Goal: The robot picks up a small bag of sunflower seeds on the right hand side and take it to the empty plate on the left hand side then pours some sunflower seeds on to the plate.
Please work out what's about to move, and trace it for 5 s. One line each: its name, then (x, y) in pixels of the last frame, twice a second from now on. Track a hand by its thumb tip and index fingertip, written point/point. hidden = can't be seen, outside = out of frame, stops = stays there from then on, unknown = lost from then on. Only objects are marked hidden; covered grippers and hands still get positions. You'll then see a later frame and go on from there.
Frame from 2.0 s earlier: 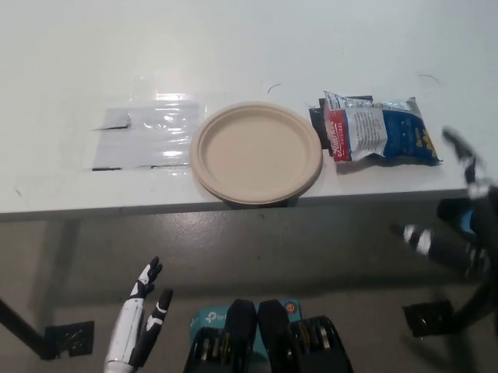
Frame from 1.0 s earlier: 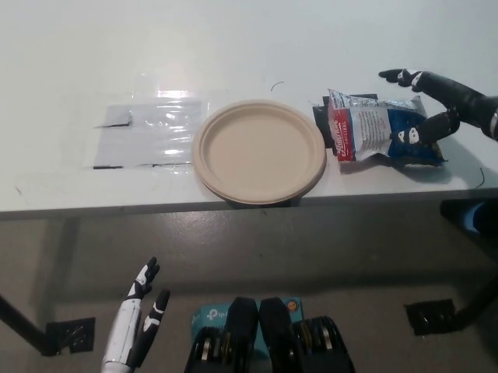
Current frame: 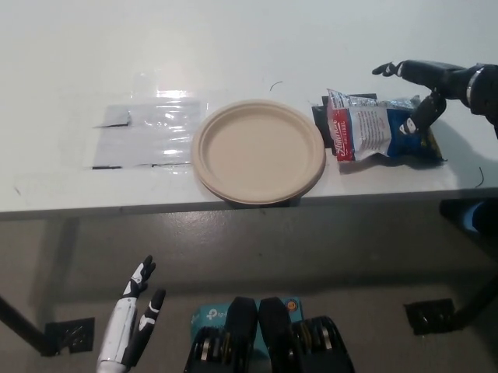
red, white and blue sunflower seed bag: (381, 129) (381, 129) (381, 129) (382, 130) (386, 132) (393, 131) (391, 121) (387, 116) (386, 116) (381, 112) (376, 112)
left robot hand: (162, 291)/(150, 257) (163, 291)/(151, 257) (162, 290)/(151, 256) (162, 290)/(150, 255) (160, 288)/(149, 254) (156, 286)/(146, 253) (154, 284)/(145, 250) (151, 277)/(142, 243) (151, 274)/(141, 240) (152, 270)/(141, 235) (151, 268)/(141, 233)
right robot hand: (399, 134)/(373, 72) (398, 138)/(375, 78) (393, 143)/(371, 87) (385, 153)/(363, 99) (387, 153)/(371, 106) (389, 152)/(379, 110) (383, 140)/(381, 103) (378, 127)/(382, 77) (377, 121)/(383, 83) (378, 108)/(376, 72) (376, 86)/(368, 38)

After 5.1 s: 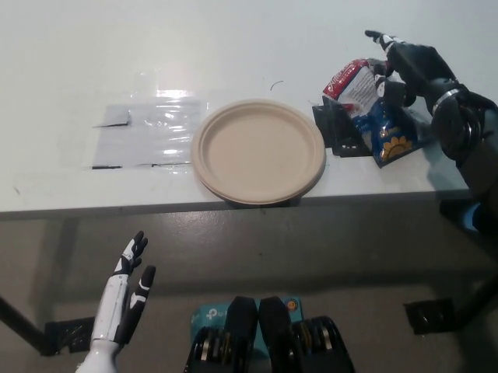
red, white and blue sunflower seed bag: (376, 112) (376, 112) (376, 112) (376, 112) (376, 112) (376, 112) (376, 112) (376, 112) (376, 110) (377, 104) (378, 98)
left robot hand: (151, 267)/(141, 233) (151, 268)/(142, 234) (149, 272)/(139, 239) (146, 277)/(135, 244) (146, 277)/(135, 244) (148, 278)/(136, 244) (148, 278)/(136, 243) (149, 280)/(137, 244) (150, 280)/(138, 243) (150, 278)/(138, 239) (151, 275)/(139, 235)
right robot hand: (376, 83)/(366, 33) (352, 98)/(347, 22) (329, 133)/(360, 48) (392, 110)/(448, 40) (387, 123)/(441, 56) (378, 106)/(430, 44) (363, 110)/(416, 50) (361, 139)/(401, 90) (359, 130)/(398, 92) (367, 120)/(397, 95) (370, 109)/(399, 90)

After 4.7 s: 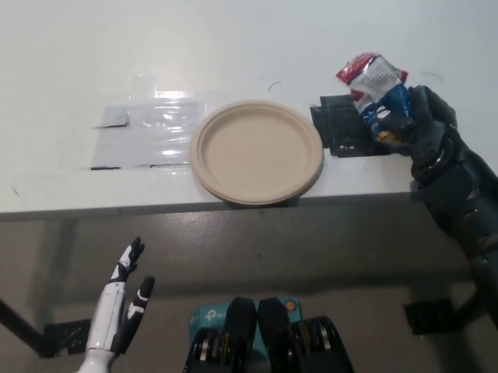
red, white and blue sunflower seed bag: (380, 100) (377, 96) (358, 81) (346, 66) (327, 89) (307, 119) (302, 138) (304, 124) (307, 102) (320, 115) (321, 121)
left robot hand: (150, 277)/(138, 239) (151, 272)/(139, 232) (151, 270)/(139, 230) (151, 267)/(139, 226) (152, 261)/(140, 221) (153, 256)/(141, 216) stops
right robot hand: (373, 110)/(402, 91) (368, 107)/(397, 89) (351, 91)/(377, 69) (341, 77)/(353, 45) (328, 103)/(328, 62) (310, 130)/(305, 93) (303, 146)/(296, 114) (306, 130)/(294, 100) (310, 106)/(293, 78) (316, 116)/(300, 89) (317, 120)/(302, 90)

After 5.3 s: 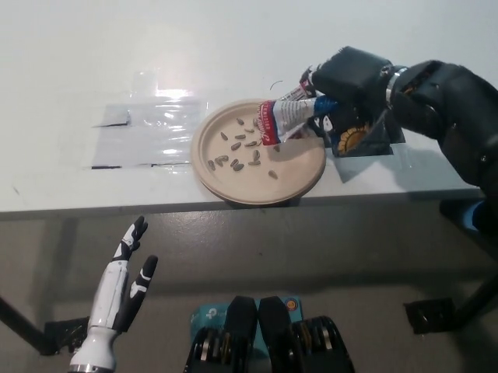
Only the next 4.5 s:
red, white and blue sunflower seed bag: (322, 121) (340, 111) (336, 96) (333, 105) stops
left robot hand: (153, 257)/(142, 218) (152, 268)/(140, 229) (151, 273)/(139, 234) (151, 274)/(139, 235) (150, 274)/(138, 235) (151, 271)/(139, 233) (153, 259)/(142, 223) (153, 253)/(143, 217) (149, 267)/(139, 231) (147, 291)/(138, 255)
right robot hand: (318, 120)/(303, 85) (338, 113)/(333, 81) (343, 96)/(330, 56) (342, 113)/(325, 61) (342, 123)/(326, 62) (340, 79)/(350, 5) (346, 144)/(379, 58) (337, 265)/(366, 159) (340, 277)/(384, 191) (339, 306)/(381, 223)

